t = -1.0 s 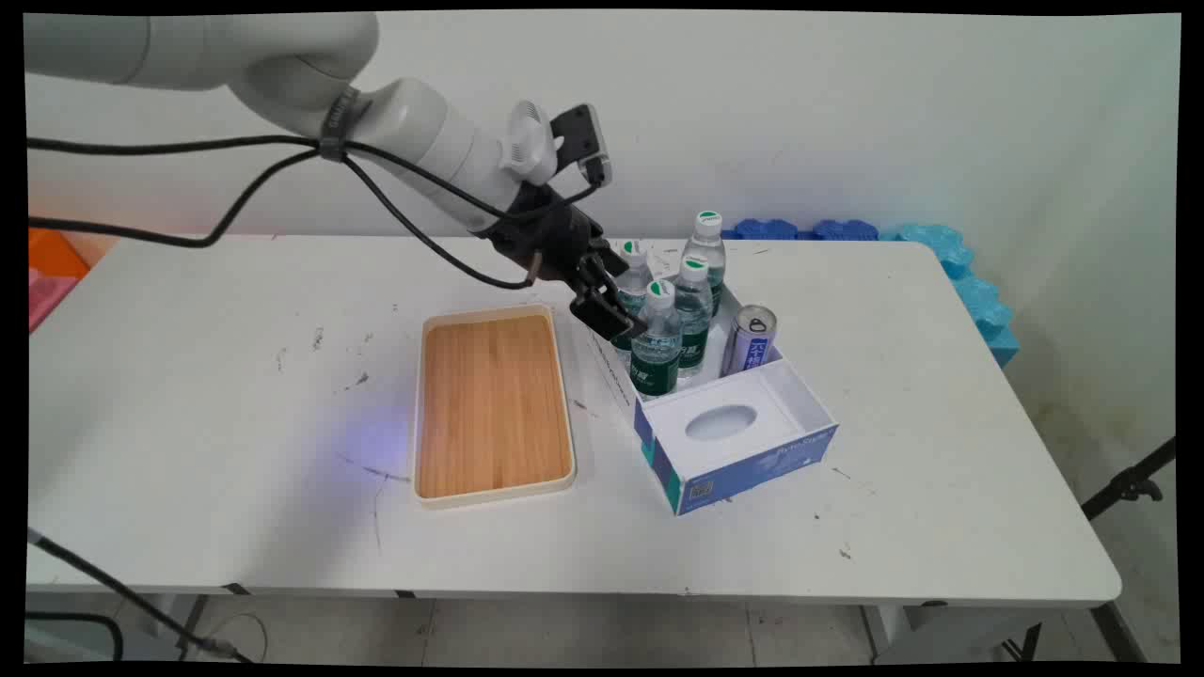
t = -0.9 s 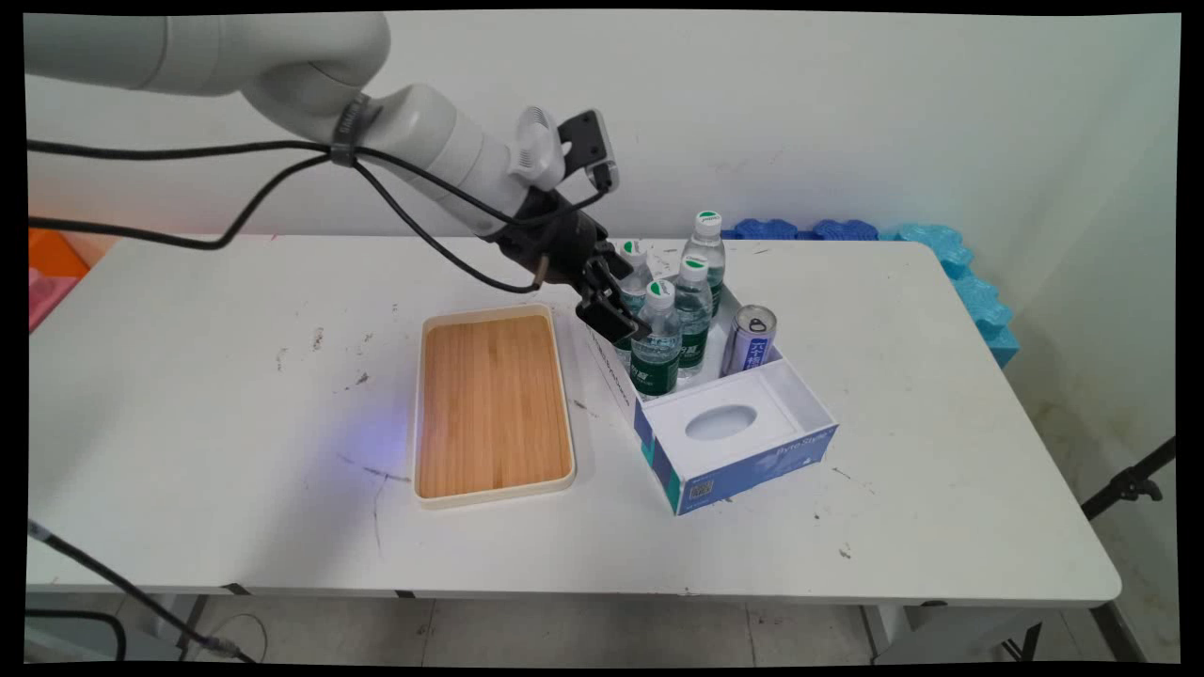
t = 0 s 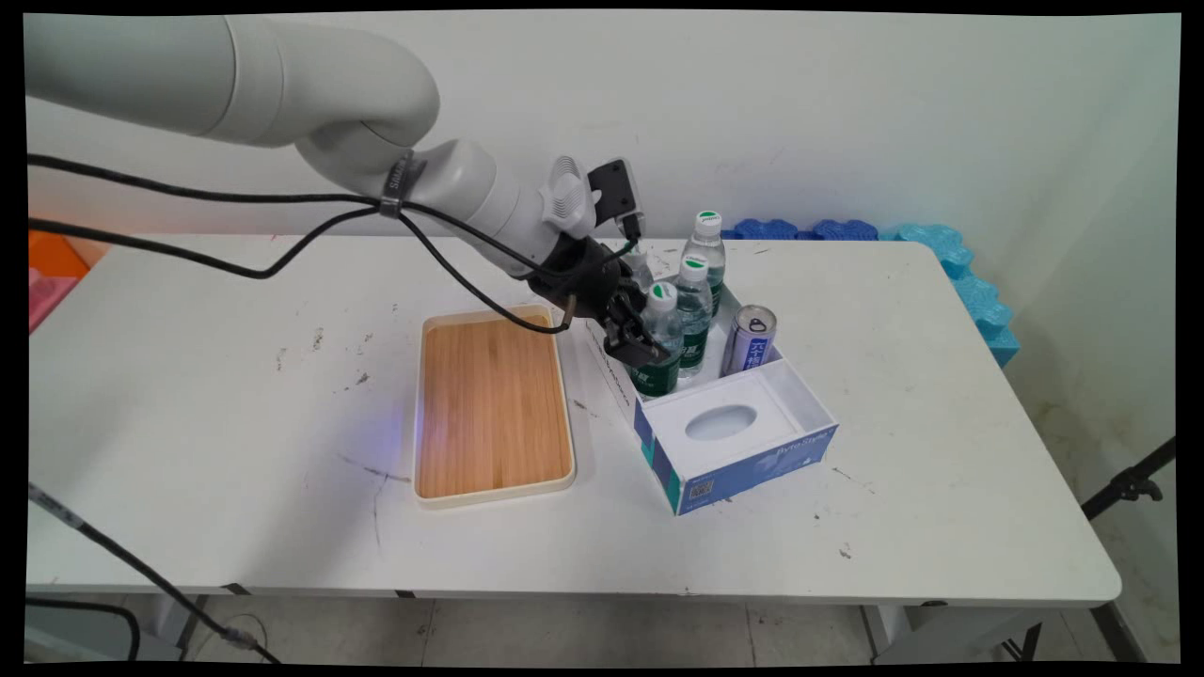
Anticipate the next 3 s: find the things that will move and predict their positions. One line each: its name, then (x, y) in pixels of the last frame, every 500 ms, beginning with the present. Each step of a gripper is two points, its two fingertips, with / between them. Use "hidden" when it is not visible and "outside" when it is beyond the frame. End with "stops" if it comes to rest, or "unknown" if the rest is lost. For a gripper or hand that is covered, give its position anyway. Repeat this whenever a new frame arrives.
water bottle with green label: (657, 346) (663, 328) (669, 311) (615, 293) (539, 285) (501, 279) (495, 285)
black robot gripper: (668, 355)/(655, 310) (673, 330)/(661, 293) (678, 304)/(667, 275) (623, 287)/(610, 260) (547, 279)/(534, 253) (506, 275)/(493, 249) (501, 281)/(488, 256)

